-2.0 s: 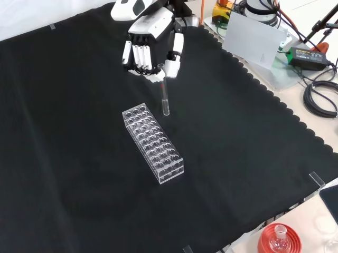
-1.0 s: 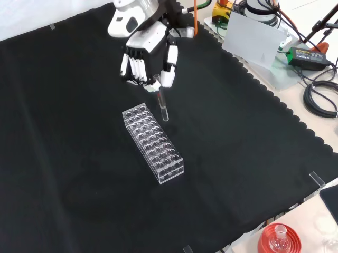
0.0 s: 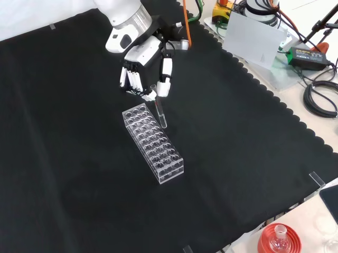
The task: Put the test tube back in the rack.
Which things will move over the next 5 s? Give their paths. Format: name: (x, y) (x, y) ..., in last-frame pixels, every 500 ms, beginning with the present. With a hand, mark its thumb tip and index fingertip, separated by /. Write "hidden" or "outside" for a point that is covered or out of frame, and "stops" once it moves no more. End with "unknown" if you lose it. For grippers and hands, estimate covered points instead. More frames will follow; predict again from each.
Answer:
clear glass test tube: (159, 107) (156, 109) (153, 110) (152, 111) (151, 112) (154, 112) (162, 114) (165, 116) (162, 116) (159, 115) (158, 117)
white and black robot hand: (161, 93)/(154, 96) (158, 95)/(151, 98) (156, 98)/(149, 100) (156, 101)/(148, 102) (155, 102)/(147, 103) (158, 101)/(150, 103) (166, 103)/(159, 105) (168, 105)/(162, 107) (166, 105)/(158, 107) (163, 104)/(155, 107) (162, 107)/(154, 109)

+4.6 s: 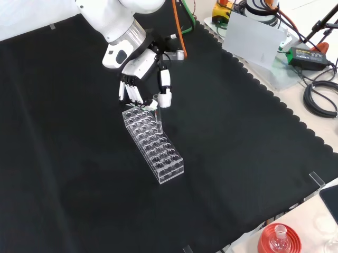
clear glass test tube: (158, 115) (158, 118) (157, 120) (159, 118) (160, 117) (160, 119) (160, 122) (160, 124) (160, 126) (160, 129) (161, 132)
white and black robot hand: (162, 104)/(155, 106) (162, 107)/(154, 110) (161, 111)/(154, 113) (164, 108)/(156, 110) (165, 107)/(158, 109) (166, 109)/(158, 112) (165, 112)/(158, 115) (165, 115)/(157, 118) (165, 117)/(157, 120) (165, 120)/(158, 122) (166, 123)/(158, 125)

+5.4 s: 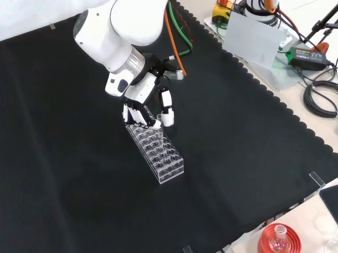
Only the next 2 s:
white and black robot hand: (166, 123)/(158, 125) (173, 121)/(155, 129) (177, 113)/(147, 124) (171, 96)/(139, 104) (168, 80)/(134, 85)

